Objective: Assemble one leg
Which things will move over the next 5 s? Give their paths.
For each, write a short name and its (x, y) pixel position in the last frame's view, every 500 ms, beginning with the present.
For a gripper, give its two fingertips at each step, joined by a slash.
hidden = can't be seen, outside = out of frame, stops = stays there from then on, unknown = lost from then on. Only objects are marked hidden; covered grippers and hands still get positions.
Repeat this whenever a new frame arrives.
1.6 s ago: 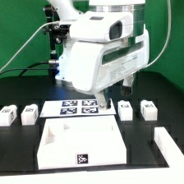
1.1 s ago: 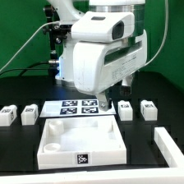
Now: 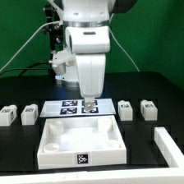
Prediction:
white square tabletop: (82, 141) (82, 142) (82, 142) (88, 144) (102, 147) (115, 150) (123, 152) (124, 152) stops
gripper: (89, 107)/(86, 96) (80, 127)/(78, 114) (80, 128)/(79, 119) (79, 124)/(79, 123) (79, 124)/(79, 123) (101, 130)/(101, 129) (115, 133)/(115, 132) (116, 135)/(115, 130) (117, 140)/(113, 126) (117, 140)/(113, 126) (120, 120)/(119, 109)

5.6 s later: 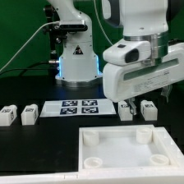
white table leg with tags: (149, 110) (149, 110) (149, 110) (149, 110) (149, 110) (150, 110) (150, 110) (150, 110) (147, 92) (141, 87) (134, 86)
gripper: (138, 113)/(162, 105) (146, 111)/(174, 106) (152, 106)/(178, 102) (148, 105)/(174, 101) (145, 109)/(169, 106) (143, 112)/(166, 109) (149, 111)/(160, 110) (149, 111)/(160, 110) (146, 96)/(157, 94) (141, 71)/(154, 69) (139, 75)/(152, 73)

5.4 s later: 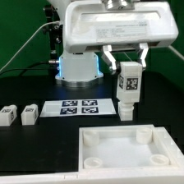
white square tabletop: (124, 152) (124, 152) (124, 152) (124, 152) (124, 152) (122, 152) (116, 153) (115, 152) (117, 152) stops
white table leg with tags: (129, 86) (133, 96) (151, 126) (159, 132) (162, 134) (157, 135) (153, 137) (153, 139) stops
gripper: (120, 72)/(137, 71) (126, 82)/(142, 80) (141, 113)/(157, 110) (149, 119)/(165, 115) (152, 120)/(168, 117) (146, 123)/(162, 120) (142, 126)/(158, 123) (143, 128)/(158, 126) (144, 129)/(160, 126) (137, 132)/(166, 126) (134, 133)/(168, 126)

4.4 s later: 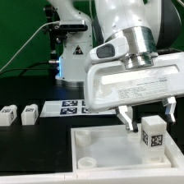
white square tabletop: (117, 152) (117, 152) (117, 152) (117, 152) (117, 152) (117, 152) (117, 152) (117, 152) (118, 152) (121, 152) (125, 152)
white table leg with tags: (153, 140) (153, 140) (153, 140) (153, 140) (153, 140) (153, 140) (153, 140) (152, 140) (152, 140) (155, 141) (158, 141)
gripper: (137, 132)/(165, 126) (134, 133)/(168, 126) (134, 130)/(168, 122) (137, 116)/(171, 107) (134, 122)/(167, 112) (135, 121)/(167, 111) (131, 137)/(166, 126) (138, 137)/(161, 130) (142, 136)/(158, 132) (149, 136)/(167, 137) (156, 133)/(167, 139)

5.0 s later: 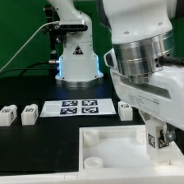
white table leg with tags: (158, 141) (159, 141) (160, 141) (161, 142) (163, 142) (161, 143) (161, 143) (161, 143) (161, 143) (160, 143) (159, 144)
gripper: (156, 133)/(167, 139) (154, 132)/(170, 141) (146, 127)/outside (147, 133)/outside (156, 130)/(176, 128) (158, 130)/(174, 133) (161, 129)/(176, 136) (144, 133)/(182, 132) (143, 138)/(181, 128) (153, 135)/(172, 131) (153, 134)/(170, 136)

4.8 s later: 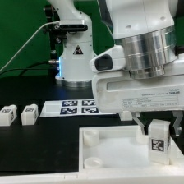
gripper: (152, 134)/(172, 133) (157, 133)/(168, 138) (153, 132)/(176, 138) (142, 135)/(181, 132) (142, 136)/(179, 127) (152, 132)/(170, 131) (154, 131)/(169, 135) (159, 129)/(163, 136) (155, 129)/(177, 140) (147, 133)/outside (143, 135)/(182, 131)

